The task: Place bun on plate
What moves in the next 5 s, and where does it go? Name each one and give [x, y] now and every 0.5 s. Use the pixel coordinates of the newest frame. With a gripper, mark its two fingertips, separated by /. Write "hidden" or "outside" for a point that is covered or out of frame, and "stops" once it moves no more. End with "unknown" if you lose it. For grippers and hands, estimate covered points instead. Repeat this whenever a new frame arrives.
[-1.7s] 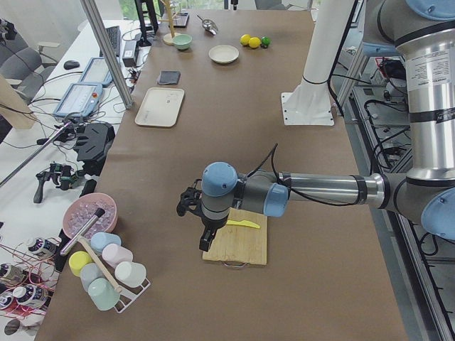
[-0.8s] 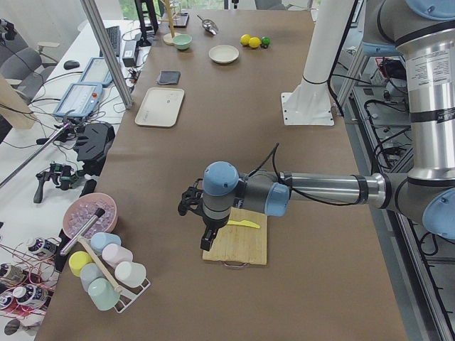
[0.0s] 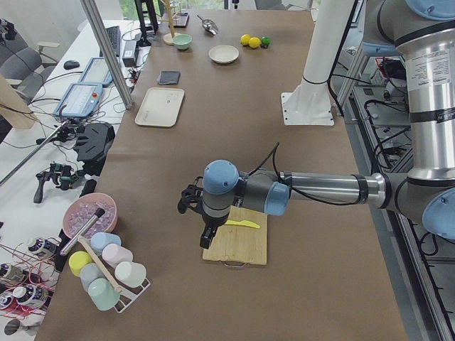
left gripper: [204, 249]/[207, 244] [204, 249]/[207, 244] [204, 248]/[207, 244] [204, 239]/[207, 234] [204, 229]/[206, 225] [209, 218]/[211, 213] [220, 205]/[221, 200] [226, 199]/[227, 194] [227, 198]/[228, 193] [228, 197]/[229, 191] [227, 194]/[228, 189]

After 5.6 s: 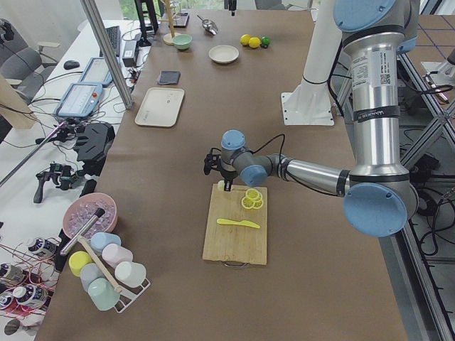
small pale bun: [223, 185] [221, 170] [216, 144] [219, 130] [221, 115] [227, 102] [232, 94] [233, 94] [232, 96] [230, 98] [230, 101]
round cream plate: [224, 54] [224, 54] [224, 54] [224, 54] [224, 54] [221, 62] [220, 75] [226, 93] [229, 101] [230, 105] [230, 106]
left gripper: [227, 191]/[227, 186] [226, 175]/[227, 170] [222, 149]/[224, 145] [224, 134]/[227, 130] [226, 118]/[230, 115] [232, 106]/[236, 102] [236, 98]/[241, 94] [238, 98]/[242, 94] [237, 100]/[241, 96] [234, 102]/[239, 98] [234, 104]/[238, 100]
right gripper: [233, 16]/[233, 14] [229, 27]/[229, 24] [223, 39]/[222, 36] [222, 44]/[222, 41] [222, 49]/[221, 46] [221, 57]/[220, 54] [223, 68]/[222, 65] [229, 85]/[227, 82] [231, 92]/[230, 89] [232, 95]/[231, 92] [229, 84]/[229, 81]

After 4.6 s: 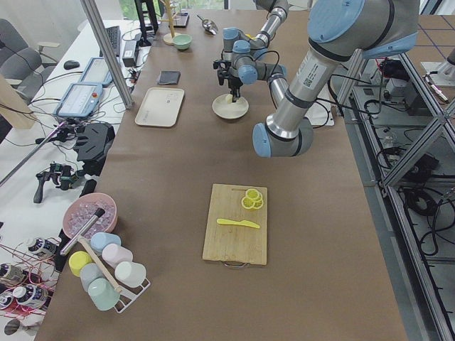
left gripper: [234, 102]/[238, 98] [234, 105]/[238, 101] [233, 107]/[237, 104] [227, 117]/[229, 113] [214, 134]/[213, 129] [200, 150]/[197, 146] [199, 193]/[195, 190] [200, 225]/[194, 223] [202, 226]/[197, 224] [203, 229]/[198, 227] [204, 231]/[198, 229]
right gripper: [232, 96]/[231, 93] [228, 80]/[228, 77] [223, 63]/[225, 60] [221, 50]/[224, 47] [222, 39]/[224, 36] [223, 28]/[223, 25] [223, 19]/[224, 16] [223, 11]/[225, 10] stops

